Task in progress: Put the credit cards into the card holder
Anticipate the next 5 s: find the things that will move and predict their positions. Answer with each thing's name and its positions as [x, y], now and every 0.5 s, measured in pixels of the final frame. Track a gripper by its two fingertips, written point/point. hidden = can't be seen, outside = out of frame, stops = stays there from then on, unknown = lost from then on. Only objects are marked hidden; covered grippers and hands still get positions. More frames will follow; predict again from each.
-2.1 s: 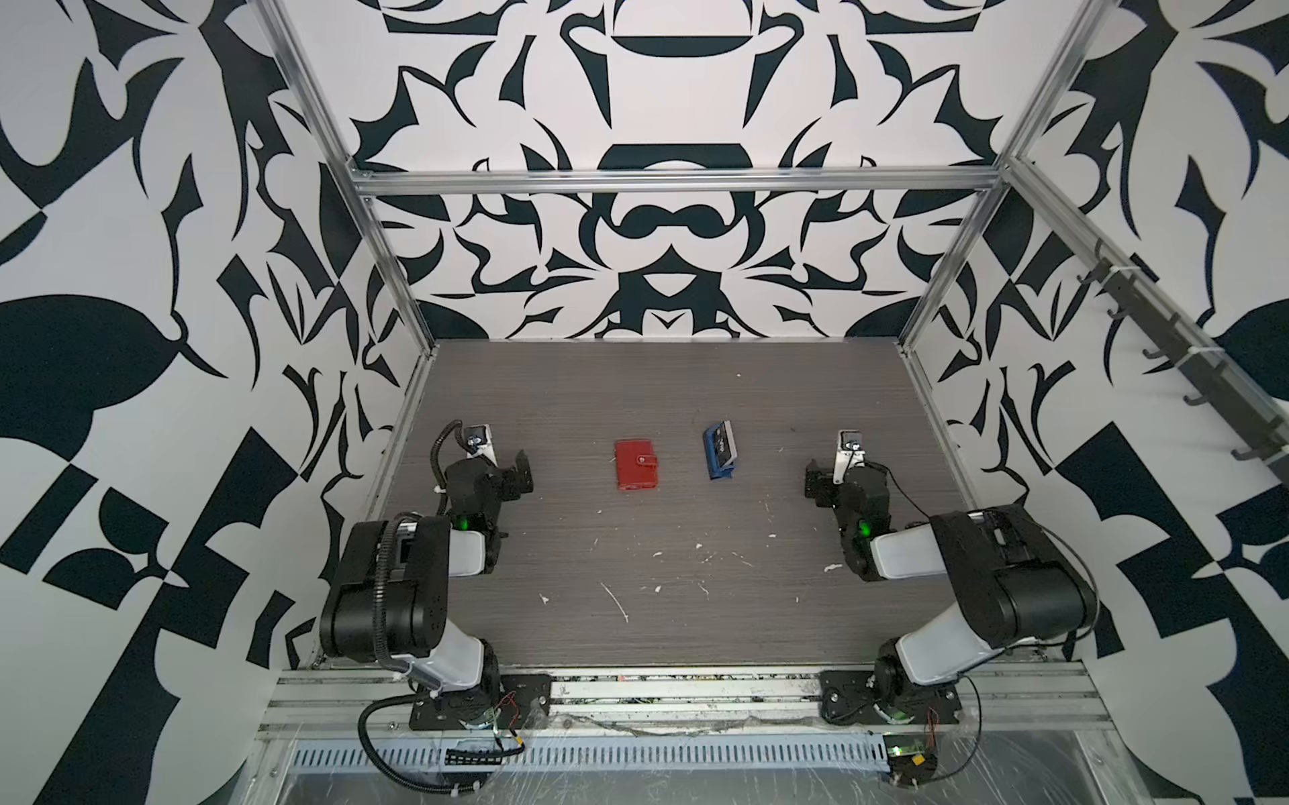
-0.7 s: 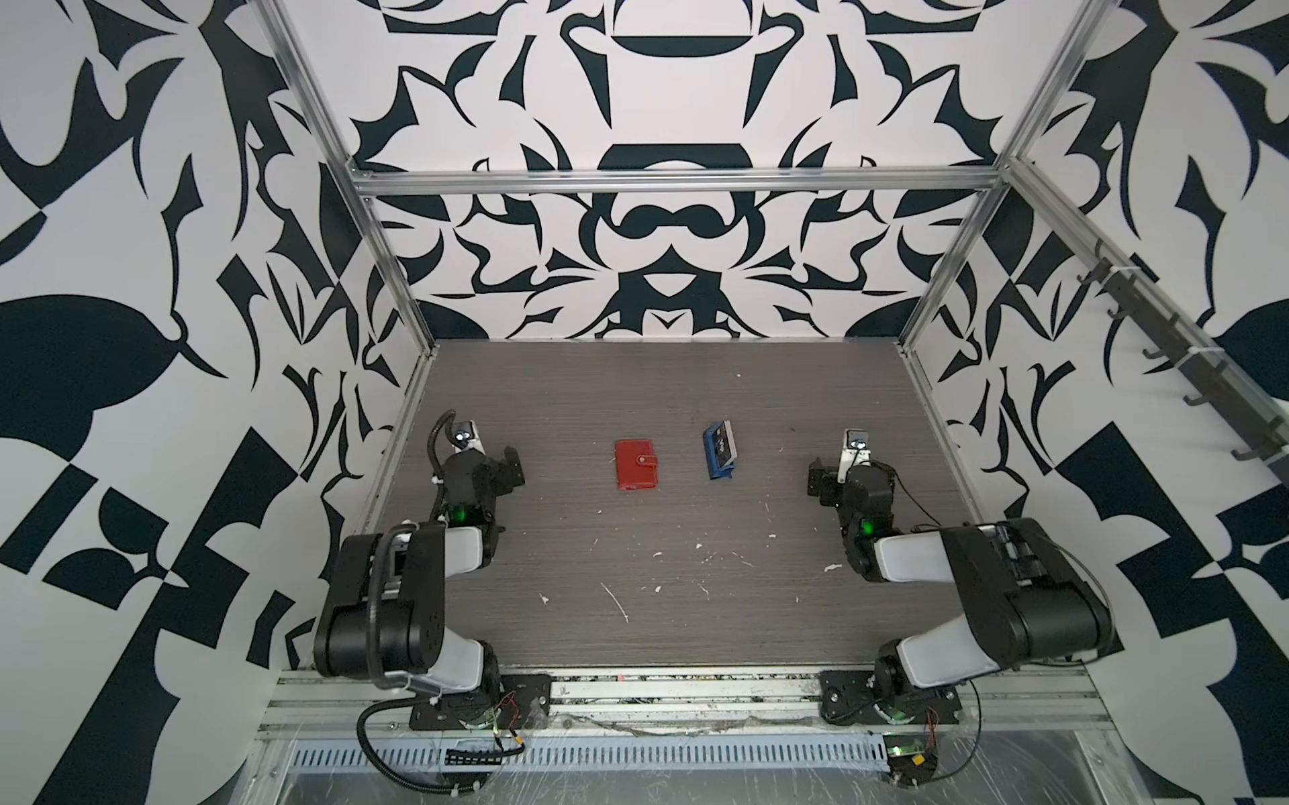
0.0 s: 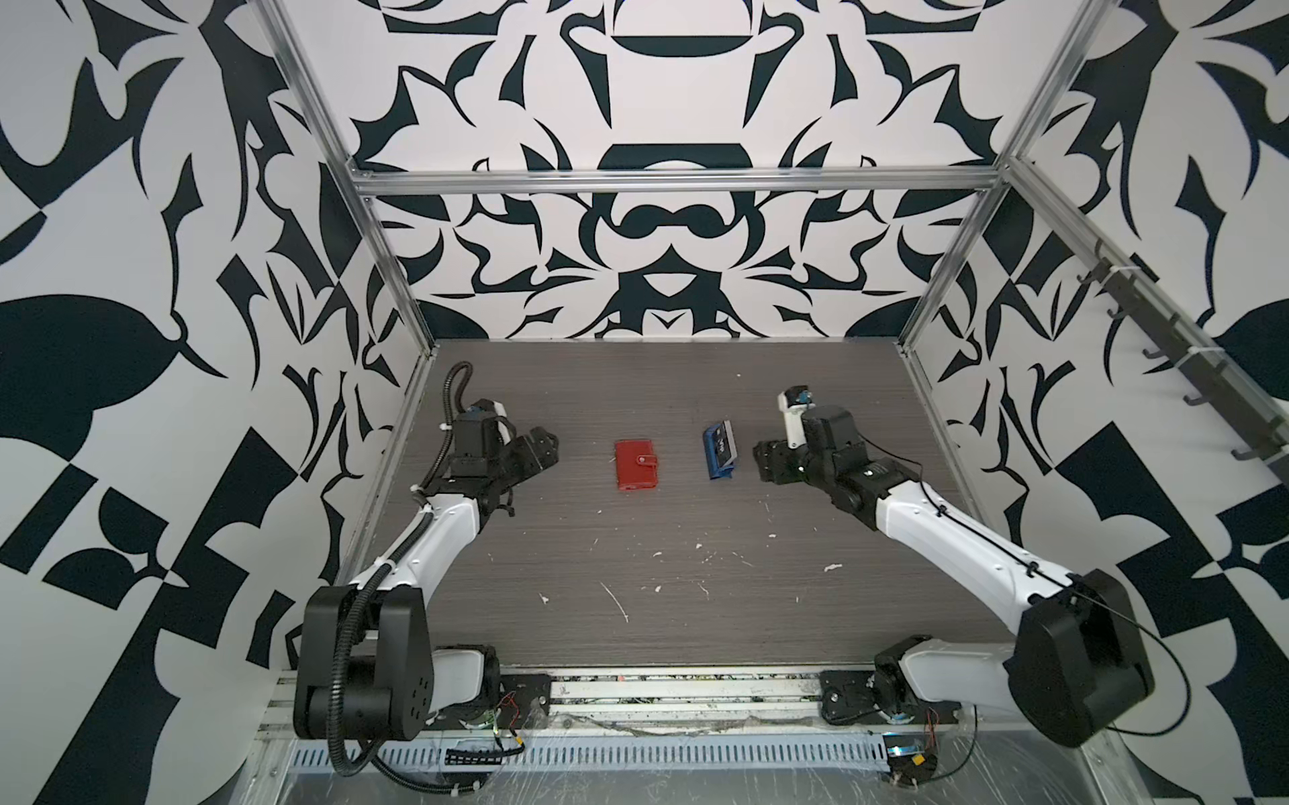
red card holder wallet: [637, 465] [637, 465] [637, 465] [637, 465] [637, 465] [638, 465] [638, 474] [638, 482] stops
left gripper: [548, 433]/[556, 453] [591, 449]/[599, 463] [605, 454]/[612, 466] [613, 456]/[617, 467] [613, 459]/[618, 470] [612, 461]/[618, 473] [619, 465]/[623, 477] [625, 469]/[628, 480] [632, 473]/[634, 483] stops
right gripper: [761, 469]/[759, 449] [675, 473]/[672, 453] [643, 473]/[638, 455] [638, 470]/[632, 451] [638, 469]/[632, 451] [641, 469]/[634, 451] [648, 474]/[642, 457] [655, 479]/[650, 462] [660, 483]/[656, 467] stops

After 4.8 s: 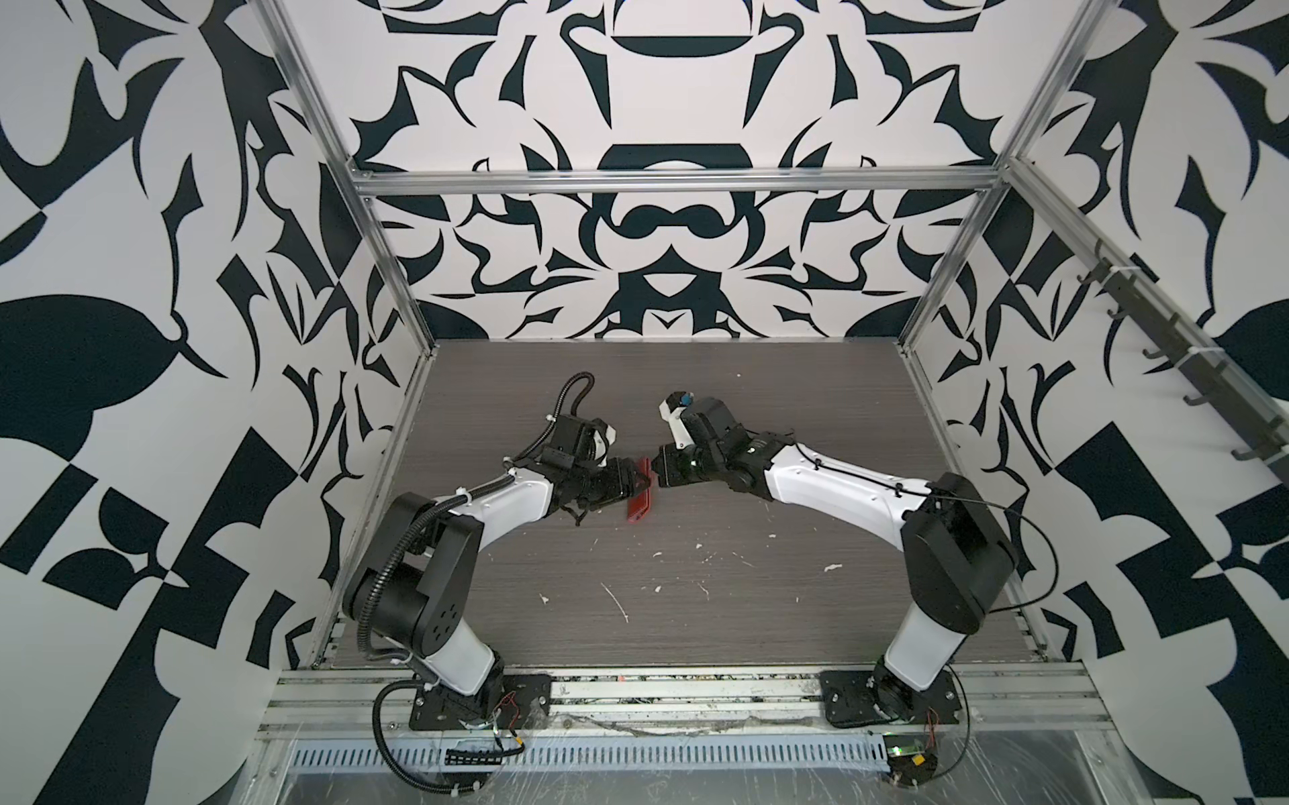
left gripper: [642, 477]/[642, 485] [629, 489]/[628, 497] [615, 500]/[613, 508] [604, 507]/[602, 515] [607, 489]/[603, 499] [631, 482]/[627, 495] [640, 490]/[636, 502] [645, 496]/[641, 506] stops
right gripper: [657, 479]/[652, 469] [664, 487]/[659, 477] [670, 496]/[666, 484] stops

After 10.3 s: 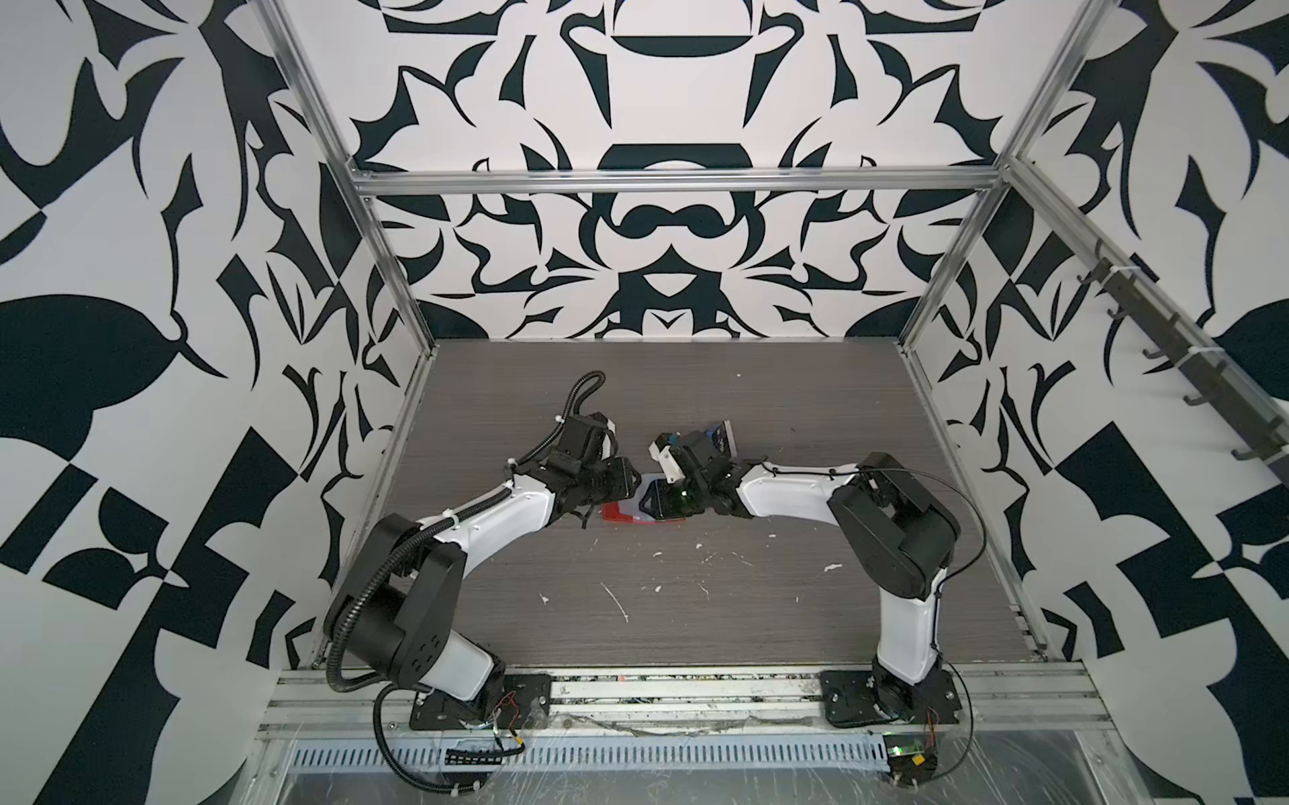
left gripper: [641, 477]/[634, 491] [637, 482]/[632, 494] [651, 458]/[650, 470] [686, 418]/[688, 433] [704, 420]/[703, 436] [706, 429]/[703, 443] stops
right gripper: [647, 513]/[641, 501] [658, 506]/[652, 492] [690, 479]/[685, 464] [731, 443]/[727, 428] [732, 437]/[728, 425] [729, 438]/[725, 427] stops

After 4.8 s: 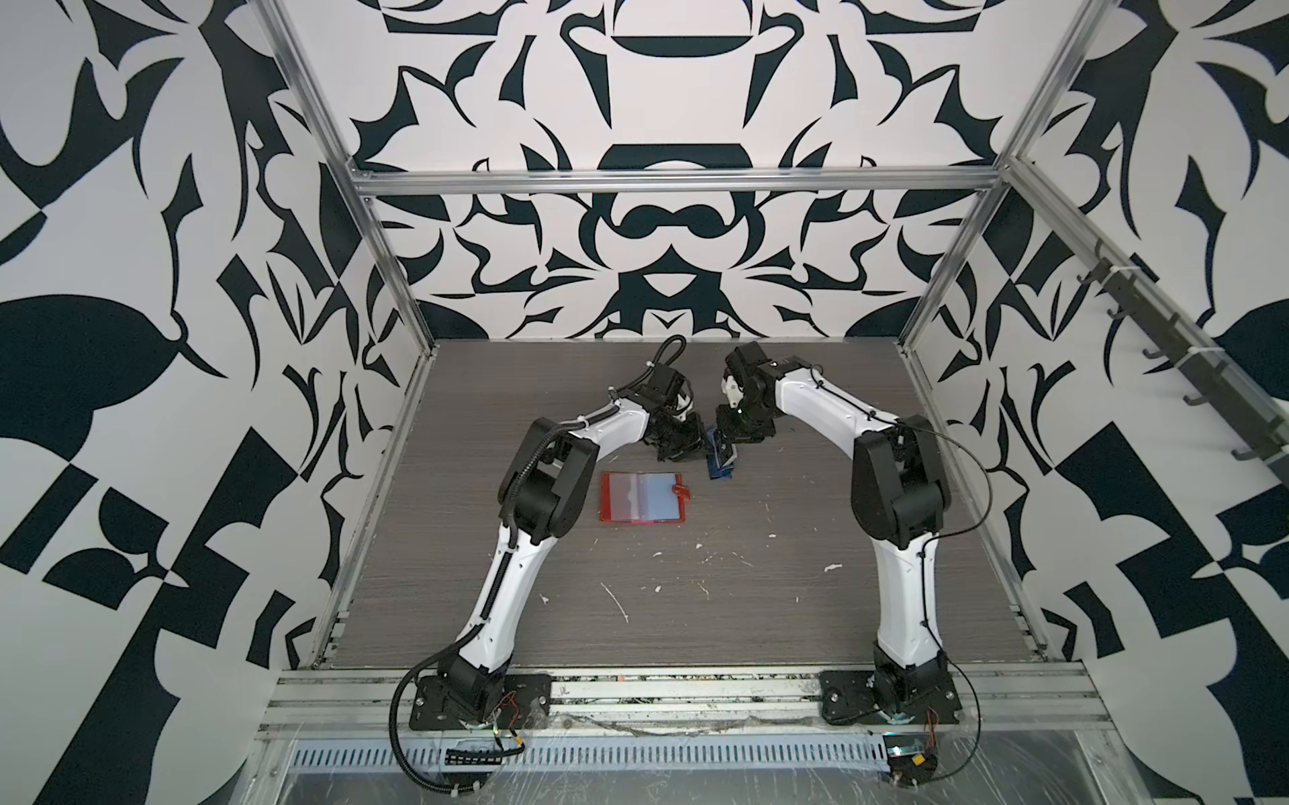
black credit card: [721, 445] [723, 442] [723, 438] [724, 430] [725, 422] [705, 442] [679, 469] [657, 492] stops
left gripper: [709, 439]/[705, 449] [709, 439]/[705, 449] [709, 439]/[705, 449] [708, 432]/[705, 444] [707, 424]/[705, 438] [675, 444]/[672, 457] [634, 470]/[631, 481] [602, 492]/[598, 502] stops
right gripper: [725, 441]/[719, 435] [725, 438]/[719, 432] [725, 434]/[719, 428] [727, 426]/[721, 419] [729, 418]/[723, 410] [710, 438]/[704, 431] [686, 465]/[681, 459] [665, 488]/[661, 482] stops

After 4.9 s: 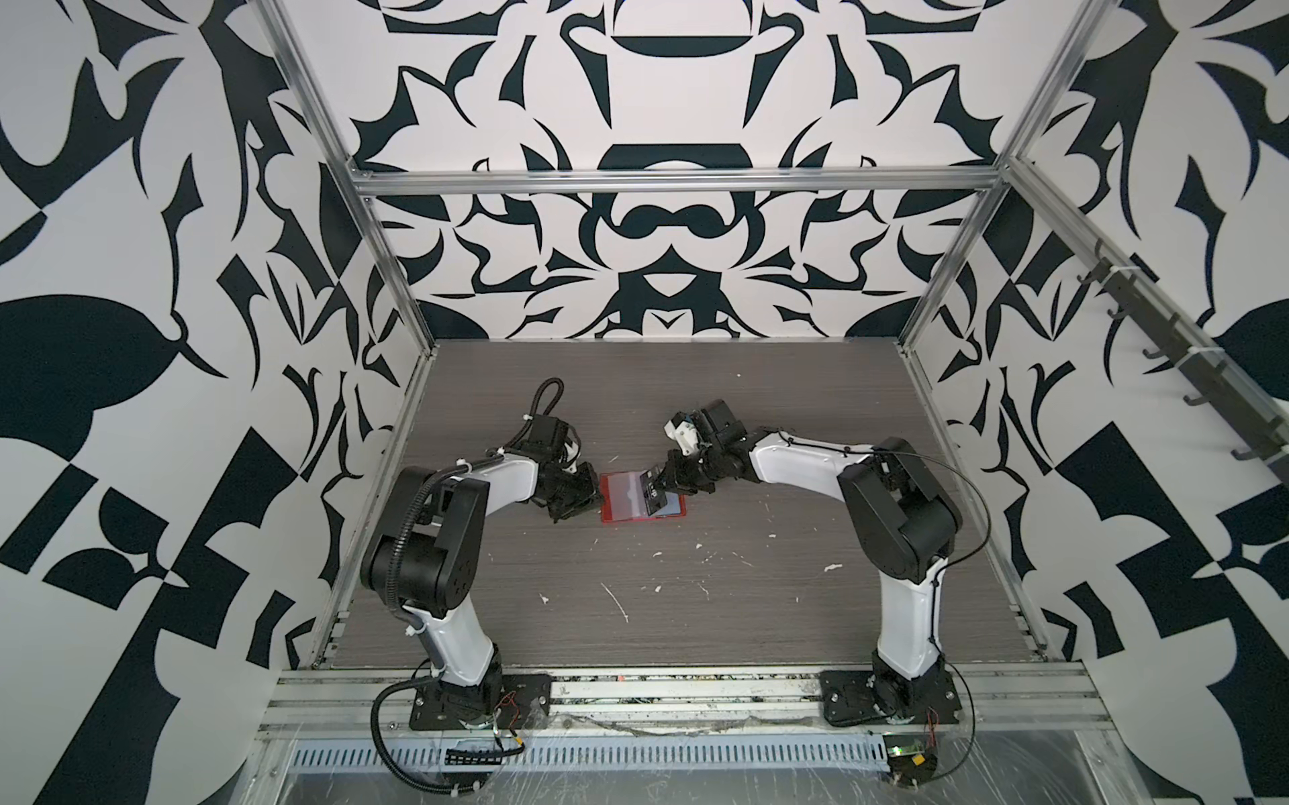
right gripper: [663, 487]/[659, 481] [660, 490]/[656, 483] [657, 491]/[653, 485] [652, 488]/[648, 482] [651, 485]/[647, 479] [651, 485]/[647, 479] [646, 490]/[642, 481] [638, 496]/[632, 487] [643, 500]/[637, 491] stops

